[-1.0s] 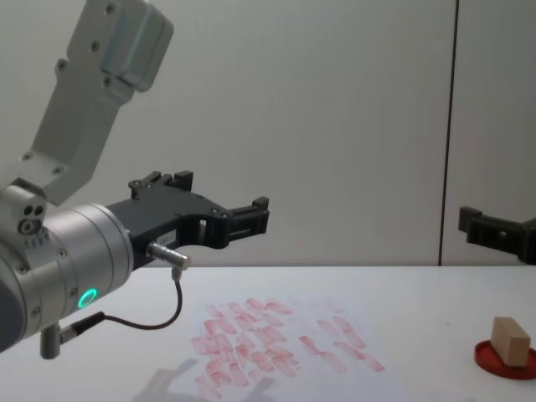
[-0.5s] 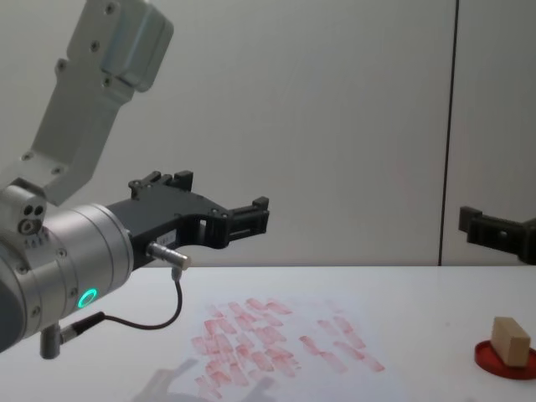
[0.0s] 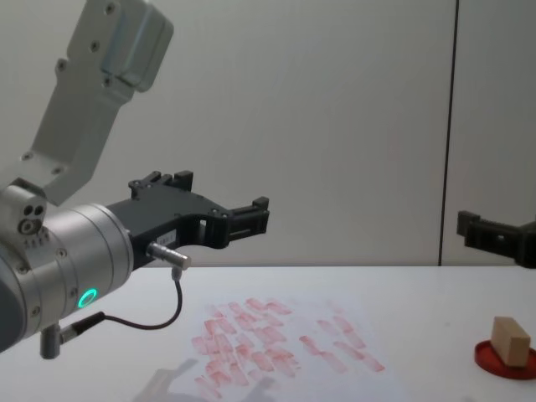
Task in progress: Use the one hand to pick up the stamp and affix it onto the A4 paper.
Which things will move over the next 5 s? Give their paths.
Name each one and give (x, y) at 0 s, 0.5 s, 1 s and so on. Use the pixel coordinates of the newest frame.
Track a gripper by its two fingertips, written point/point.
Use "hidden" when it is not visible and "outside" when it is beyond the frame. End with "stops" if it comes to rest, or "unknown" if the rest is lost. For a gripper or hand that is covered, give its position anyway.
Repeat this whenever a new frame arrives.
wooden block stamp: (510, 342) (510, 342) (510, 342) (510, 342) (510, 342) (509, 342) (505, 345) (511, 348) (500, 322) (441, 265) (363, 302)
round red ink pad: (510, 359) (510, 359) (510, 359) (510, 359) (510, 359) (509, 359) (505, 361) (512, 363) (503, 350) (474, 365) (473, 367)
robot's right gripper: (457, 225)/(532, 214) (453, 249)/(532, 245) (461, 269)/outside (463, 291)/outside (463, 310)/(530, 316) (478, 326)/(509, 329) (490, 337)/(508, 339) (496, 343)/(514, 345) (483, 307)/(501, 308) (423, 253)/(440, 252) (342, 289)/(359, 287)

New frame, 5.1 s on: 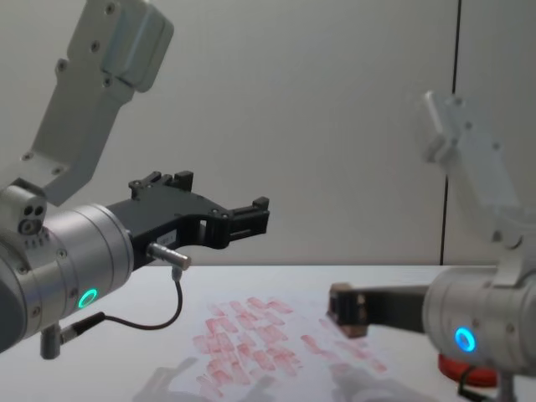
wooden block stamp: (348, 310) (343, 333) (339, 356) (334, 379) (357, 331) (380, 283) (403, 234) (455, 259) (477, 291) (477, 325) (466, 340)
white paper with red marks: (287, 351) (288, 353) (288, 354) (289, 356) (293, 354) (297, 352) (301, 350) stops
robot's right gripper: (331, 300)/(348, 299) (310, 344)/(327, 342) (317, 369)/(335, 366) (320, 384)/(337, 381) (324, 383)/(341, 379) (338, 311)/(355, 308) (384, 226)/(402, 222) (441, 244)/(459, 241) (464, 290)/(481, 287) (459, 319)/(476, 317) (441, 331)/(470, 329)

